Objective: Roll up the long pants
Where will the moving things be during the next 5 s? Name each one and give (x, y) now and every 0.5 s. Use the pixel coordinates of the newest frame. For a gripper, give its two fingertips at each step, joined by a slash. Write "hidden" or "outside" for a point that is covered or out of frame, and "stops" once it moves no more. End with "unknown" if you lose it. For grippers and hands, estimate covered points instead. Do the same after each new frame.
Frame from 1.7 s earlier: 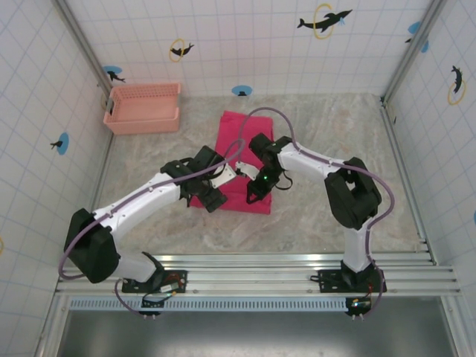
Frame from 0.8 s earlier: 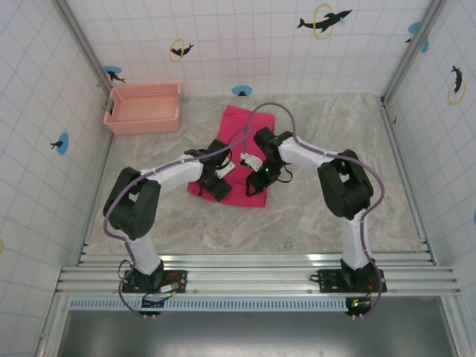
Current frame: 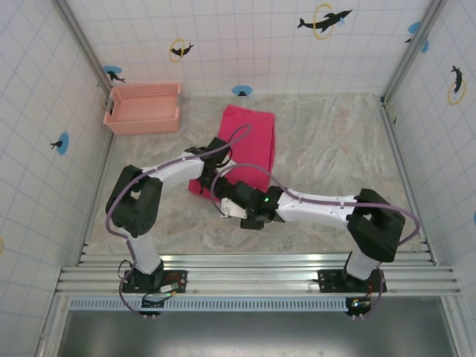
magenta long pants: (239, 156) (239, 155) (240, 156) (239, 168) (234, 179) (234, 179) (235, 175) (236, 172) (238, 171) (240, 170) (237, 176)
robot's left gripper: (206, 179)/(224, 194) (206, 179)/(224, 193) (204, 179)/(222, 193) (186, 155)/(207, 170) (182, 160)/(203, 176) (192, 169)/(212, 183) (203, 181)/(222, 192) stops
robot's right gripper: (247, 220)/(249, 201) (238, 207)/(237, 195) (238, 200)/(238, 198) (238, 211)/(238, 208) (235, 200)/(236, 198) (234, 200)/(235, 200) (235, 195)/(236, 195) (244, 184)/(257, 170) (240, 218)/(245, 196) (237, 222)/(239, 202) (238, 205)/(239, 200)

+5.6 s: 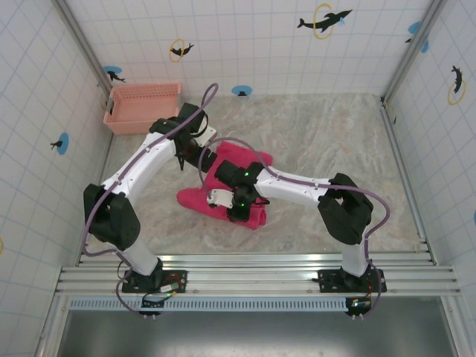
magenta long pants: (231, 187) (230, 187) (233, 182) (239, 176) (241, 173) (244, 170) (244, 170) (245, 167) (243, 166) (238, 169) (232, 172)
robot's left gripper: (189, 152)/(211, 166) (185, 167)/(207, 180) (195, 171)/(216, 184) (204, 182)/(224, 193) (209, 177)/(229, 187) (210, 177)/(230, 186) (210, 177)/(230, 186) (210, 177)/(230, 186) (211, 176)/(230, 184) (184, 152)/(207, 161) (184, 165)/(206, 173)
robot's right gripper: (233, 220)/(233, 217) (223, 207)/(224, 207) (227, 198)/(229, 198) (229, 195)/(230, 195) (232, 192)/(243, 189) (232, 214)/(243, 195) (235, 212)/(241, 192) (236, 206)/(239, 188) (246, 196)/(248, 188) (226, 199)/(229, 196) (215, 193)/(217, 194)

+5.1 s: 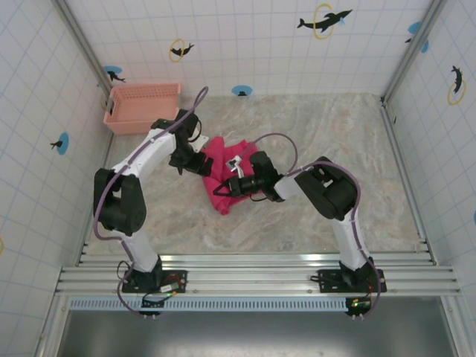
robot's left gripper: (186, 167)/(209, 174) (199, 169)/(221, 171) (209, 167)/(216, 168) (207, 168)/(217, 168) (207, 168)/(217, 168) (207, 168)/(216, 168) (192, 167)/(212, 167) (188, 161)/(210, 162) (193, 153)/(214, 152) (203, 157)/(223, 156) (209, 157)/(229, 157)
robot's right gripper: (214, 193)/(217, 193) (216, 195)/(218, 195) (223, 202)/(227, 200) (237, 207)/(250, 191) (211, 206)/(222, 187) (216, 197)/(223, 187) (216, 191)/(220, 189) (215, 179)/(217, 179) (215, 178)/(216, 179) (216, 183)/(225, 184) (204, 186)/(224, 174)

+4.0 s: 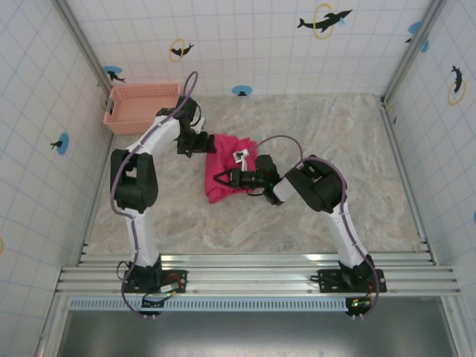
magenta long pants: (230, 166) (233, 165) (236, 165) (239, 164) (239, 164) (239, 164) (237, 167) (231, 172) (209, 190) (211, 188) (213, 186)
robot's left gripper: (193, 153)/(214, 152) (203, 157)/(223, 156) (209, 157)/(229, 157) (210, 157)/(230, 157) (211, 157)/(230, 157) (211, 158)/(230, 157) (209, 162)/(227, 160) (195, 173)/(215, 172) (176, 166)/(201, 169) (170, 176)/(195, 183) (181, 189)/(205, 190)
robot's right gripper: (215, 178)/(216, 179) (216, 183)/(224, 184) (205, 186)/(225, 174) (218, 196)/(237, 185) (212, 189)/(233, 182) (209, 181)/(230, 178) (223, 188)/(241, 182) (233, 198)/(243, 189) (214, 209)/(223, 205) (211, 199)/(217, 202) (214, 195)/(219, 200)

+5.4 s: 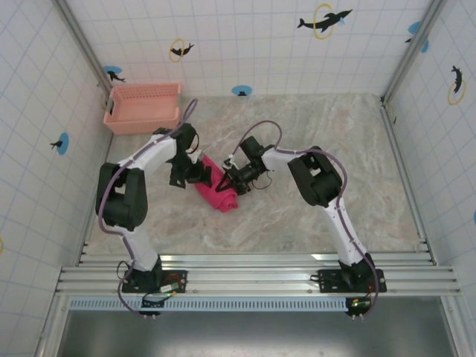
magenta long pants: (216, 184) (222, 182) (224, 181) (221, 176) (208, 167) (204, 165) (205, 160) (196, 138) (164, 102) (152, 98) (148, 98)
robot's left gripper: (186, 187)/(210, 186) (198, 179)/(221, 179) (203, 178)/(226, 177) (201, 176)/(223, 174) (192, 167)/(215, 164) (190, 166)/(211, 163) (199, 163)/(209, 162) (193, 133)/(204, 130) (158, 109)/(167, 103) (153, 99)/(157, 90) (152, 104)/(153, 95)
robot's right gripper: (217, 192)/(222, 197) (219, 188)/(232, 194) (232, 195)/(251, 181) (225, 197)/(242, 180) (219, 192)/(237, 177) (212, 197)/(229, 184) (236, 208)/(255, 194) (257, 218)/(277, 203) (252, 225)/(271, 209) (242, 232)/(260, 216) (223, 227)/(239, 209)

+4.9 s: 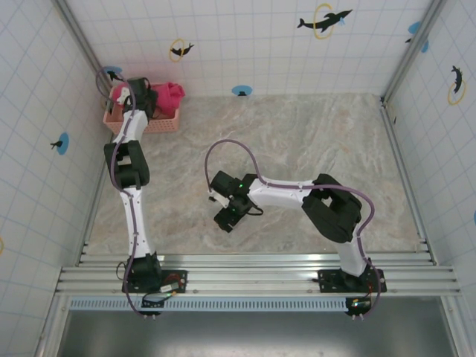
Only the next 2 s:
robot's left gripper: (150, 101)/(152, 92) (154, 115)/(155, 95) (123, 98)/(131, 76) (131, 135)/(149, 119) (157, 164)/(180, 164)
robot's right gripper: (222, 227)/(238, 209) (231, 229)/(248, 212) (240, 224)/(258, 206) (266, 194)/(290, 180) (325, 177)/(354, 174)

